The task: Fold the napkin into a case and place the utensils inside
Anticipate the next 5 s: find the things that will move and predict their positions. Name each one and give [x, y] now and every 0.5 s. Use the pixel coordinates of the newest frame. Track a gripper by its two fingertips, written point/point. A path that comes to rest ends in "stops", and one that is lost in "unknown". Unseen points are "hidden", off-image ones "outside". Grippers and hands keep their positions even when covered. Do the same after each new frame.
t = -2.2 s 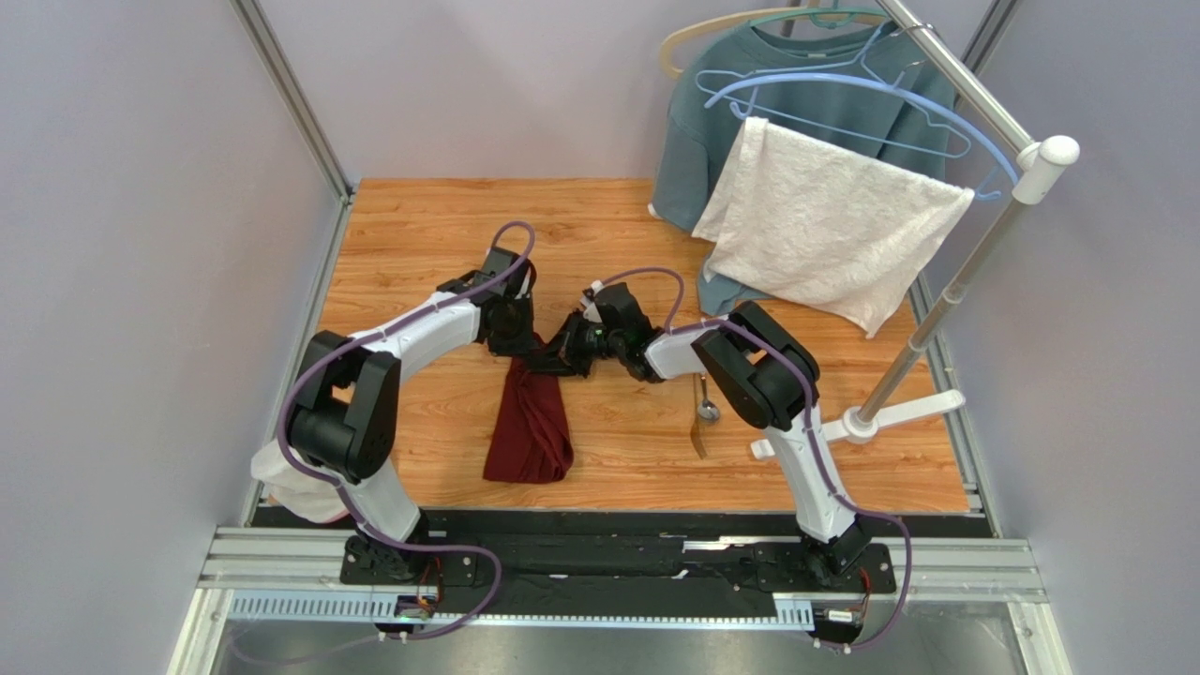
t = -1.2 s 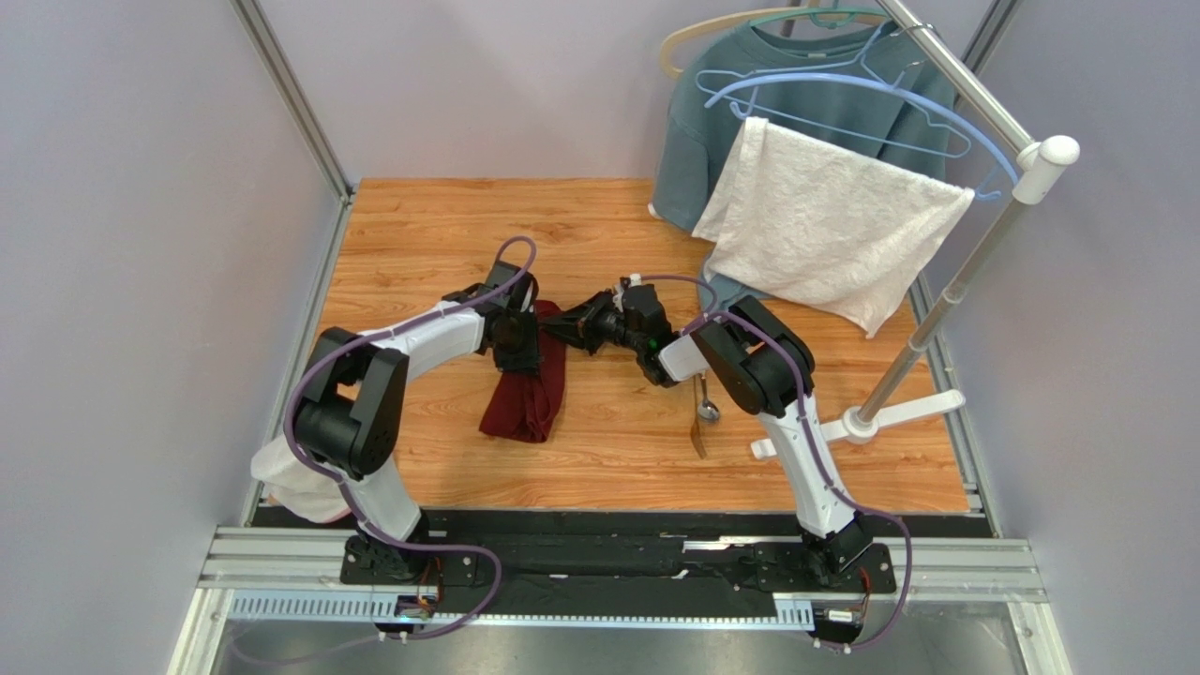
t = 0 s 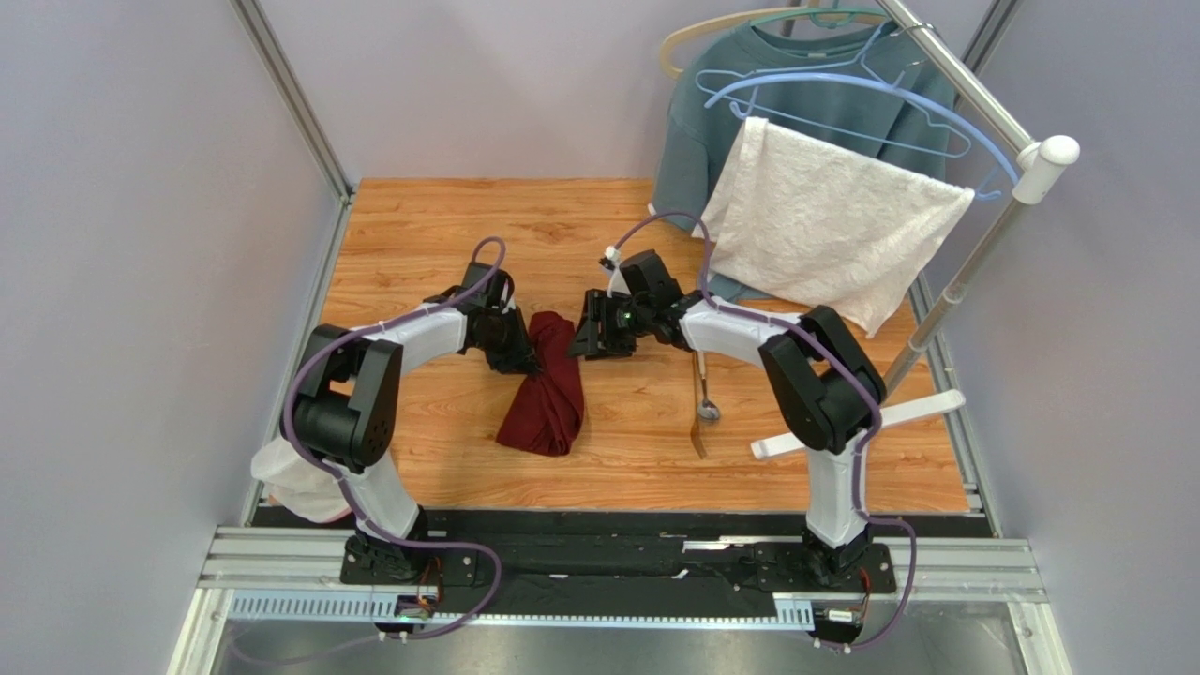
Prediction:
dark red napkin: [546, 390] [551, 403] [559, 407] [583, 418] [592, 419] [593, 418] [605, 417] stops
robot's left gripper: [538, 370]/[540, 369] [531, 384]/[549, 375] [519, 419]/[524, 416] [552, 434]/[554, 433] [555, 397]/[570, 391] [562, 401]/[562, 401] [620, 370]/[620, 370] [631, 375]/[631, 375] [609, 402]/[609, 402] [595, 368]/[632, 370] [630, 407]/[662, 418]
robot's right gripper: [568, 354]/[585, 356] [576, 413]/[592, 411] [574, 419]/[589, 416] [557, 426]/[570, 425] [603, 369]/[626, 369] [637, 372]/[662, 375] [645, 364]/[670, 370] [666, 348]/[687, 356] [663, 362]/[669, 365] [670, 342]/[696, 351] [735, 361]/[767, 380]

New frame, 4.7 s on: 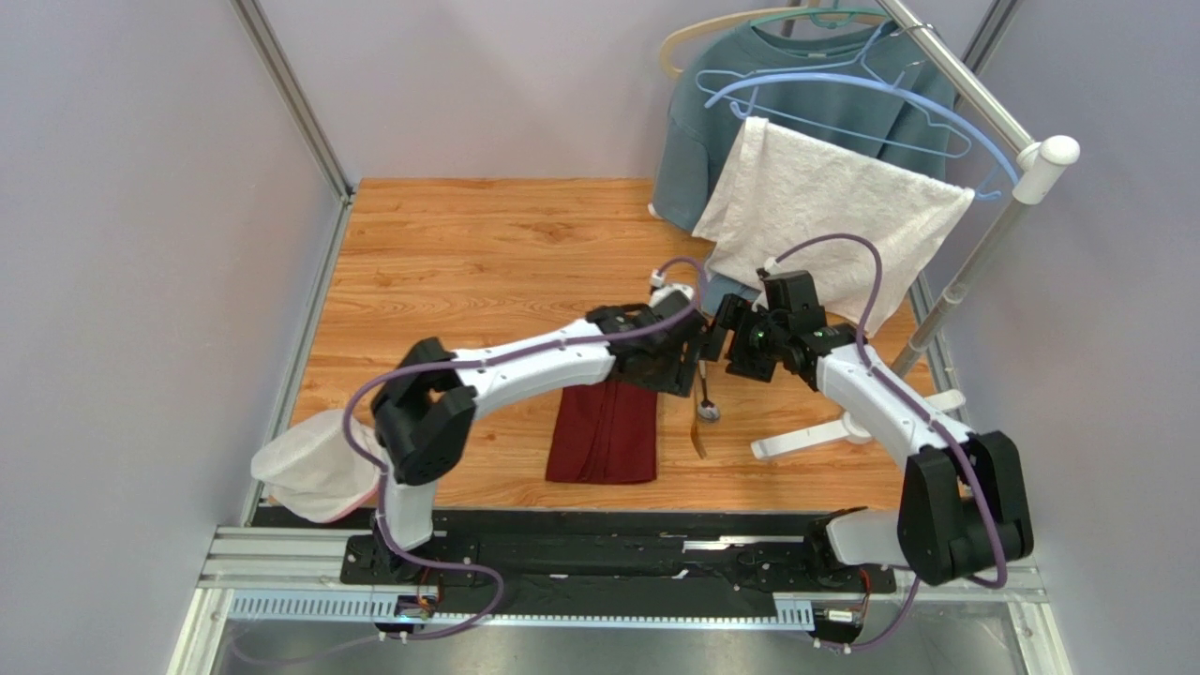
robot's left gripper: [644, 378]/[681, 386] [626, 412]/[655, 421] [631, 423]/[664, 433] [650, 432]/[650, 432] [632, 433]/[632, 433] [638, 435]/[638, 435] [642, 434]/[642, 434] [660, 428]/[660, 428] [660, 424]/[660, 424] [653, 410]/[653, 410] [646, 417]/[646, 417]
robot's right gripper: [695, 355]/[726, 368] [730, 371]/[762, 389] [720, 377]/[750, 394] [711, 380]/[740, 395] [682, 360]/[706, 377] [642, 363]/[663, 382] [639, 367]/[654, 381] [665, 358]/[665, 358] [680, 346]/[680, 346] [662, 340]/[662, 340] [646, 342]/[646, 342]

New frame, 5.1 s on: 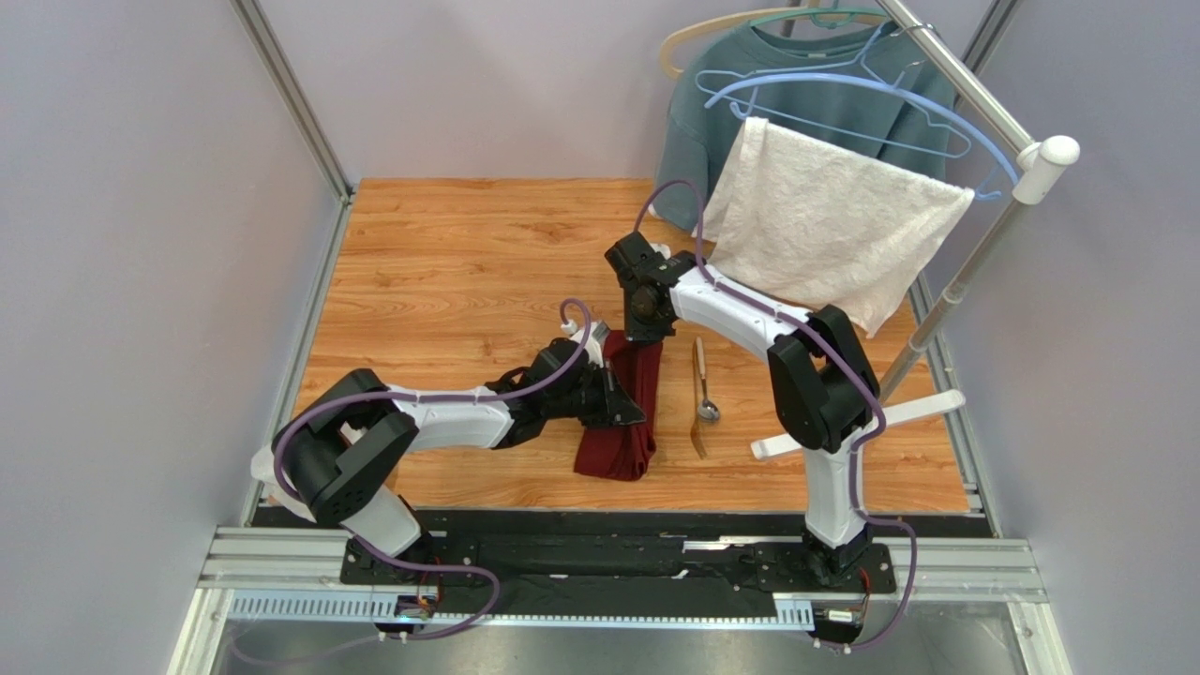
robot's left gripper: [644, 417]/[644, 417] [615, 428]/[627, 427] [581, 378]/[600, 376] [598, 398]/[598, 398] [589, 389]/[600, 388] [605, 356]/[614, 357] [610, 362]/[612, 363] [612, 359]/[612, 359] [614, 366]/[614, 366] [612, 367]/[612, 367] [585, 364]/[623, 367]
robot's right gripper: [643, 342]/[643, 342] [633, 352]/[633, 352] [631, 350]/[631, 350] [628, 354]/[628, 354] [628, 362]/[628, 362] [629, 360]/[629, 360] [627, 363]/[627, 363] [625, 375]/[625, 375] [618, 369]/[618, 369] [613, 359]/[613, 359] [607, 347]/[607, 347]

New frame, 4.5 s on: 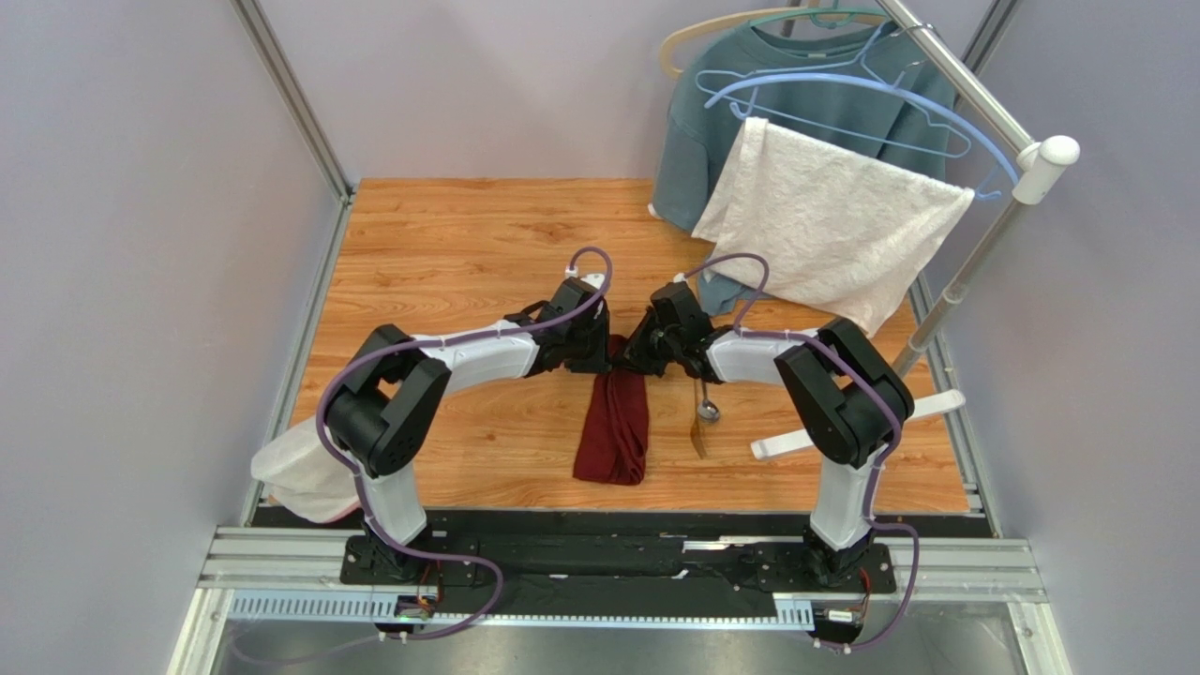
dark red napkin: [615, 414] [603, 406] [596, 401] [594, 402] [593, 405] [597, 408] [602, 412] [606, 413] [608, 414] [616, 409] [619, 407]
robot's left gripper: [612, 367]/[612, 367] [584, 363]/[623, 367] [578, 376]/[610, 379] [591, 380]/[603, 380] [601, 384]/[601, 384] [604, 388]/[604, 388] [608, 392]/[608, 392] [611, 394]/[611, 394] [613, 393]/[613, 393] [590, 358]/[592, 358] [609, 354]/[612, 355]

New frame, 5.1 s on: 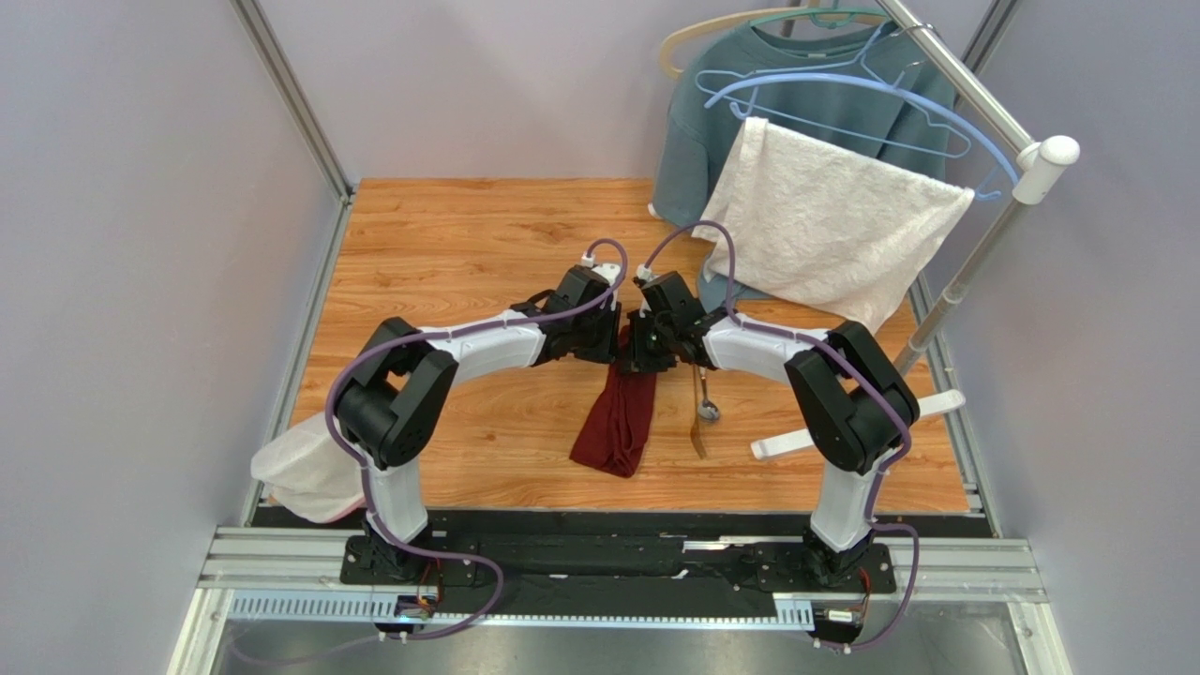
dark red napkin: [619, 407] [619, 409] [624, 416] [635, 409] [654, 399] [631, 409] [622, 410] [620, 407] [615, 403] stops
robot's left gripper: [613, 354]/[619, 355] [617, 353]/[617, 353] [620, 360]/[620, 360] [618, 368]/[618, 368] [613, 370]/[613, 370] [601, 372]/[601, 372] [598, 366]/[598, 366] [597, 366]/[597, 366] [568, 372]/[612, 375] [590, 392]/[601, 392] [593, 395]/[593, 395]
robot's right gripper: [624, 369]/[624, 369] [626, 370]/[626, 370] [626, 380]/[626, 380] [631, 357]/[631, 357] [612, 357]/[612, 357] [602, 377]/[602, 377] [595, 369]/[595, 369] [592, 364]/[592, 364] [588, 359]/[588, 359] [582, 358]/[591, 362] [595, 340]/[607, 344]

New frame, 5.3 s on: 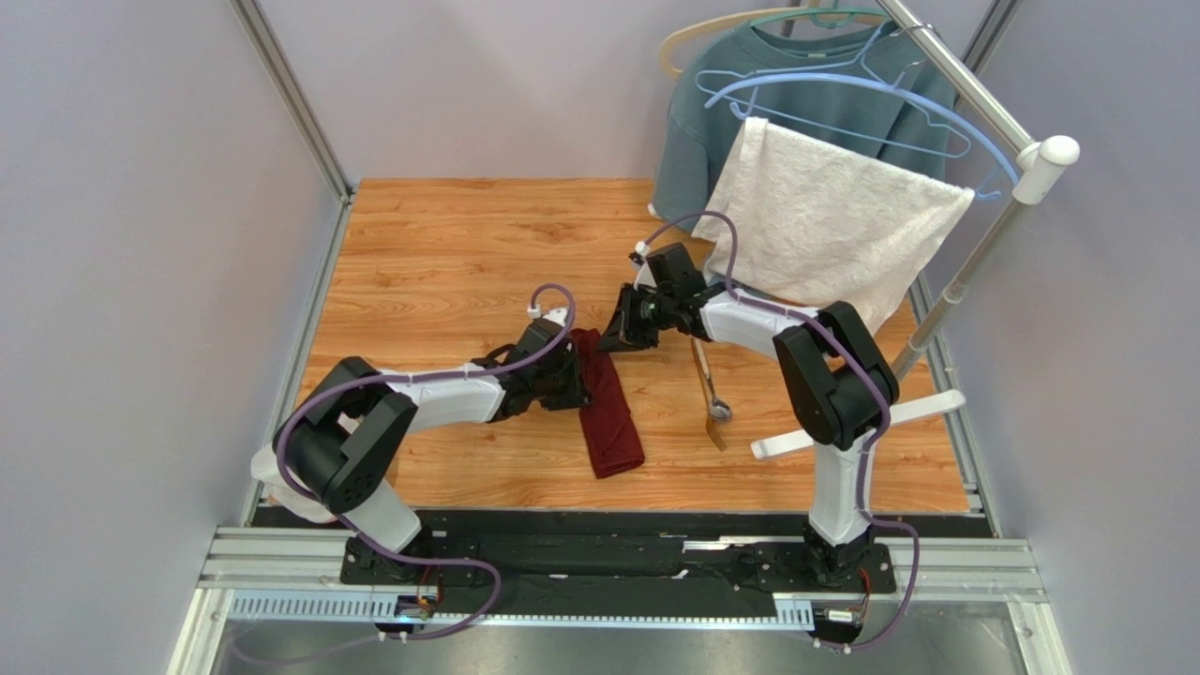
dark red napkin: [606, 403] [608, 402] [605, 401] [603, 402] [603, 404] [600, 406] [597, 409] [596, 409] [595, 409] [568, 408] [532, 407]
robot's left gripper: [590, 398]/[590, 398] [593, 397]/[593, 397] [556, 366]/[561, 364] [568, 361]/[568, 361] [573, 363]/[573, 363] [583, 355]/[583, 355] [556, 329]/[558, 328] [506, 344]/[509, 343] [512, 371]/[514, 370] [500, 368]/[502, 367] [503, 376]/[506, 375]
robot's right gripper: [597, 349]/[597, 349] [575, 367]/[575, 367] [574, 366]/[574, 366] [573, 367]/[573, 367] [584, 376]/[584, 376] [590, 418]/[590, 418] [589, 403]/[601, 401] [576, 440]/[601, 425] [583, 456]/[603, 441] [577, 439]/[577, 439] [547, 411]/[547, 411]

